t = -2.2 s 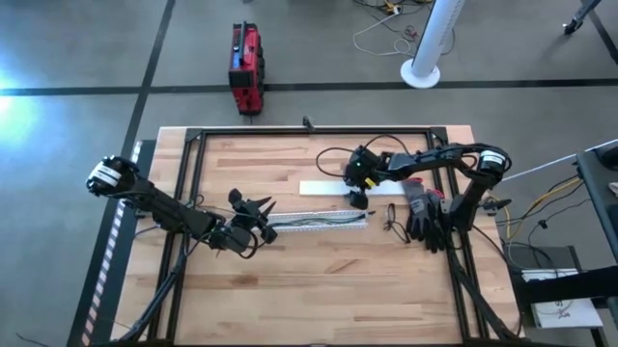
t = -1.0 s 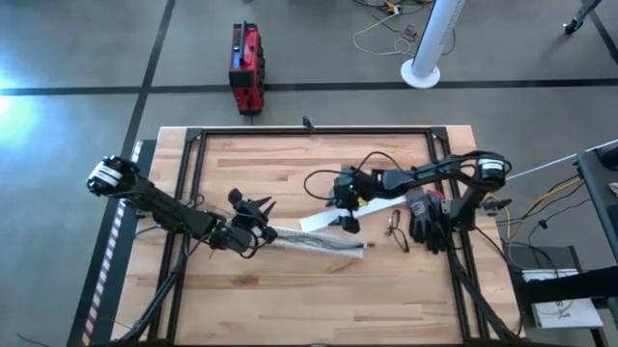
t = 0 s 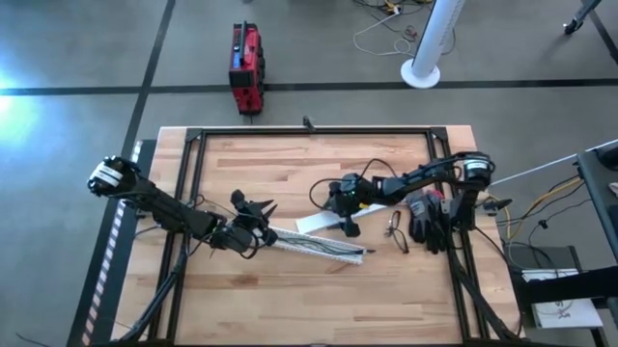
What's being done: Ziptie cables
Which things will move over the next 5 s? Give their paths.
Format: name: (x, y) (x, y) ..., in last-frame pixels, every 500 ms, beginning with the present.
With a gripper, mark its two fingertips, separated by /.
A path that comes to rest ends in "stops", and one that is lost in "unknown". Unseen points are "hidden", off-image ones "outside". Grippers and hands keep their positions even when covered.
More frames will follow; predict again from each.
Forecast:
white duct cover: (351, 211) (350, 210) (354, 201) (359, 189) (364, 183) (366, 198) (361, 210) (358, 214) stops
white slotted cable duct: (309, 244) (309, 244) (309, 244) (309, 244) (307, 243) (297, 238) (294, 236) (295, 234) stops
left gripper: (273, 200)/(278, 204) (278, 199)/(282, 204) (284, 207)/(287, 218) (290, 219)/(292, 235) (295, 228)/(297, 248) (299, 229)/(301, 247) (290, 231)/(293, 247) (291, 230)/(294, 244) (295, 227)/(297, 240) stops
right gripper: (321, 209)/(326, 227) (314, 208)/(319, 227) (317, 197)/(320, 215) (322, 183)/(322, 201) (325, 175)/(325, 193) (324, 191)/(325, 210) (318, 206)/(321, 224) (317, 210)/(320, 229) stops

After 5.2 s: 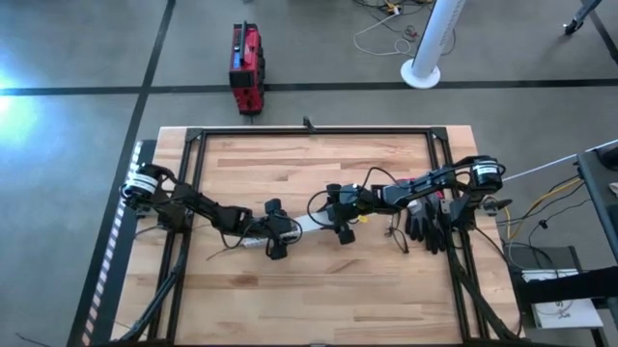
white duct cover: (354, 212) (355, 214) (358, 215) (357, 216) (355, 218) (353, 219) (352, 220) (348, 223) (344, 233) (340, 246) (338, 251)
white slotted cable duct: (296, 230) (296, 230) (296, 230) (296, 230) (297, 229) (299, 229) (300, 229) (300, 226) (296, 221) (290, 216) (288, 214)
bundle of thin cables: (286, 232) (286, 232) (286, 232) (286, 232) (286, 232) (286, 232) (286, 232) (286, 228) (282, 223) (278, 218) (276, 216)
black-framed safety glasses: (397, 231) (397, 231) (398, 232) (403, 251) (405, 255) (405, 255) (405, 255) (405, 255) (405, 258) (406, 262) (407, 263)
left gripper: (294, 227)/(296, 239) (294, 227)/(296, 239) (294, 227)/(297, 240) (294, 227)/(297, 239) (294, 227)/(296, 239) (294, 227)/(296, 239) (294, 227)/(296, 239) (293, 222)/(296, 234) (289, 217)/(292, 229) (285, 211)/(288, 225) (283, 209)/(287, 223)
right gripper: (316, 211)/(321, 229) (317, 212)/(321, 230) (319, 214)/(322, 232) (321, 219)/(324, 229) (336, 217)/(339, 228) (355, 213)/(356, 225) (354, 215)/(355, 225) (362, 220)/(364, 235) (351, 231)/(354, 250) (334, 243)/(338, 265) (320, 250)/(325, 273)

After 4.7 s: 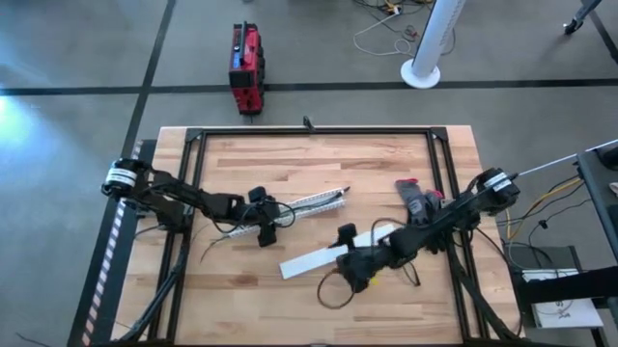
white duct cover: (338, 251) (338, 252) (339, 253) (339, 254) (340, 254) (338, 254) (338, 254) (338, 254) (336, 252) (342, 234) (351, 209)
right gripper: (327, 248)/(332, 272) (315, 251)/(321, 273) (303, 254)/(309, 275) (293, 257)/(301, 276) (294, 259)/(302, 278) (292, 258)/(299, 277) (292, 259)/(299, 276) (292, 259)/(299, 275) (290, 257)/(297, 273) (294, 237)/(299, 255) (302, 210)/(306, 228)

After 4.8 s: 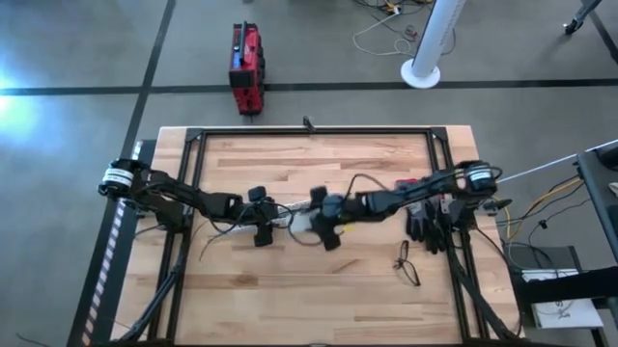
white duct cover: (351, 211) (351, 206) (350, 201) (350, 197) (351, 197) (350, 197) (348, 197) (345, 200) (343, 204) stops
right gripper: (301, 212)/(305, 230) (303, 207)/(307, 225) (304, 202)/(309, 219) (306, 197)/(310, 214) (307, 197)/(312, 213) (306, 197)/(311, 213) (305, 198)/(309, 214) (299, 200)/(304, 216) (295, 203)/(299, 219) (297, 205)/(301, 221) (300, 205)/(303, 221)

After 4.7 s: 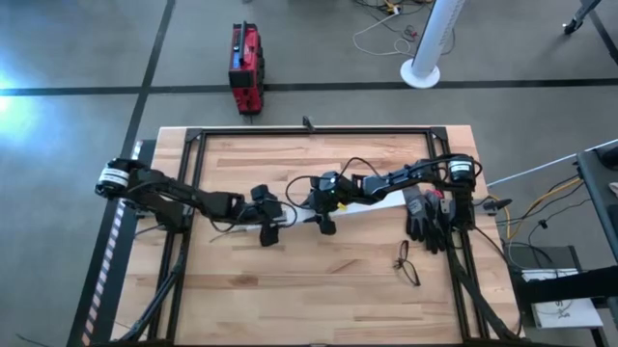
white duct cover: (346, 206) (347, 206) (348, 206) (348, 206) (348, 206) (350, 207) (358, 211) (370, 215) (370, 215) (371, 215) (375, 213)
white slotted cable duct: (295, 217) (295, 217) (295, 217) (297, 217) (300, 218) (302, 218) (310, 220) (323, 221) stops
bundle of thin cables: (285, 218) (285, 218) (286, 218) (287, 218) (291, 219) (293, 219) (302, 220) (315, 221) stops
left gripper: (284, 207)/(287, 222) (280, 208)/(284, 225) (276, 209)/(282, 227) (278, 209)/(284, 227) (283, 211)/(288, 229) (285, 212)/(289, 230) (292, 213)/(295, 231) (303, 214)/(306, 232) (290, 213)/(294, 232) (287, 216)/(292, 234) (292, 219)/(296, 233)
right gripper: (299, 205)/(303, 222) (301, 204)/(303, 221) (302, 203)/(303, 220) (301, 204)/(303, 221) (302, 207)/(306, 222) (304, 207)/(308, 223) (306, 208)/(310, 224) (308, 209)/(312, 224) (320, 204)/(324, 220) (320, 208)/(325, 228) (323, 209)/(326, 227)

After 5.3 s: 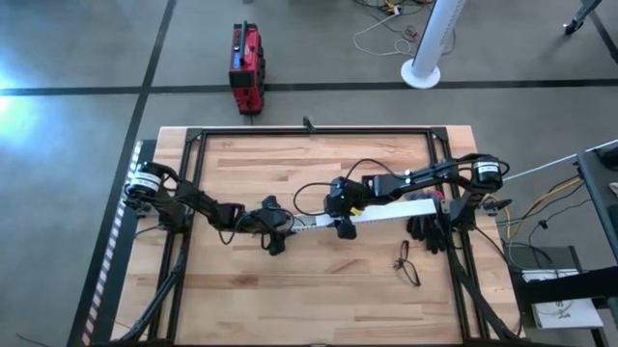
white duct cover: (376, 213) (372, 212) (372, 211) (367, 212) (366, 212) (364, 213) (360, 213) (357, 213) stops
right gripper: (323, 209)/(326, 227) (322, 210)/(324, 227) (322, 211)/(325, 228) (316, 212)/(319, 228) (315, 213)/(318, 230) (313, 213)/(316, 230) (309, 213)/(312, 230) (306, 213)/(309, 230) stops

